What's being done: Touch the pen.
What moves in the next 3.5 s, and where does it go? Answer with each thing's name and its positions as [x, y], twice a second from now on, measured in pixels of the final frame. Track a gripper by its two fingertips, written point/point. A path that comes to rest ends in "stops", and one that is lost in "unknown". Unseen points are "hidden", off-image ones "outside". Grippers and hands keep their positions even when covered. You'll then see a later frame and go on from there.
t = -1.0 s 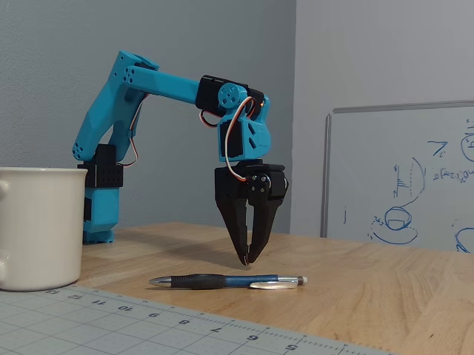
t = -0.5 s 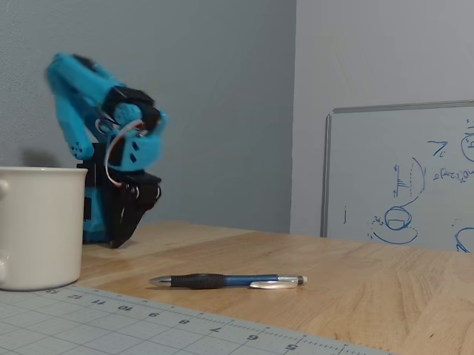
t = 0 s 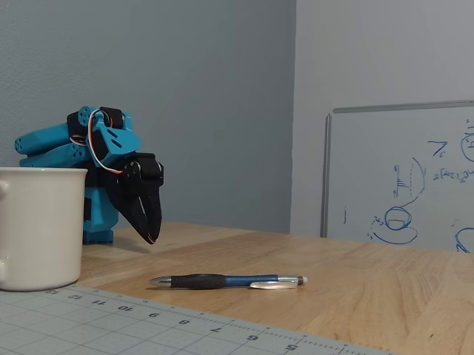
black robot gripper: [151, 243]/[155, 240] [152, 243]/[155, 240] [182, 208]/[186, 206] [226, 210]/[230, 207] [234, 239]/[237, 236] [222, 257]/[225, 255] [218, 268]/[221, 266] [215, 277]/[218, 275]

